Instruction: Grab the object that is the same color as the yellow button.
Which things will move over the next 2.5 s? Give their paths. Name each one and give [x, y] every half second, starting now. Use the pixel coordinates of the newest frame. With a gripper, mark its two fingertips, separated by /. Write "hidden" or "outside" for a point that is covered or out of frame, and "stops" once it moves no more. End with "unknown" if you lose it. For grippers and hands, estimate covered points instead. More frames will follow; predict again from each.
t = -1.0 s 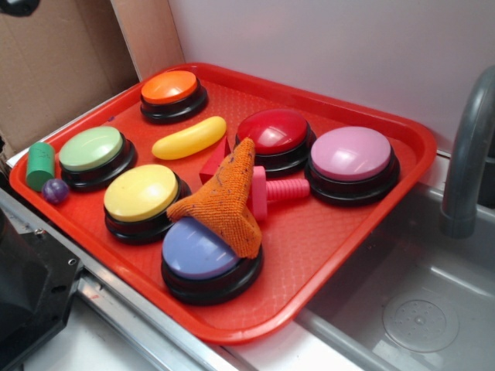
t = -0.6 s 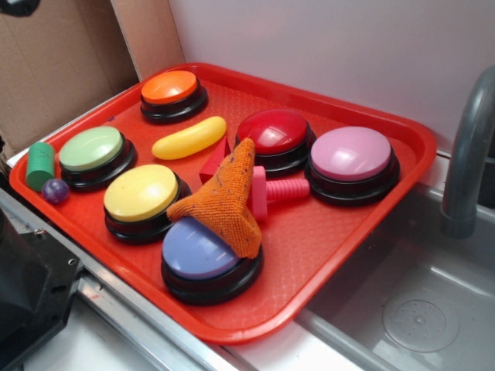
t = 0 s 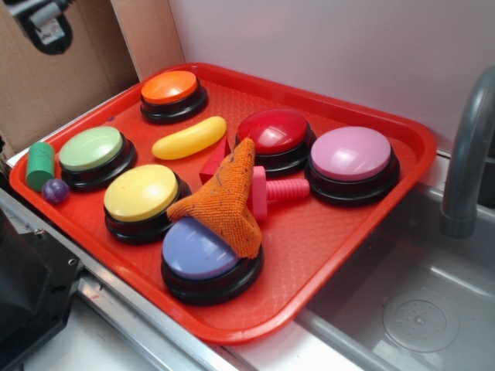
yellow toy banana: [189, 138] [189, 138] [189, 138] [190, 139] [185, 137] [179, 135]
robot's right gripper: [49, 27]/[70, 47] [97, 64]/[118, 87] [138, 96]/[157, 121] [175, 136]/[192, 163] [183, 146]/[195, 164] [170, 132]/[185, 146]

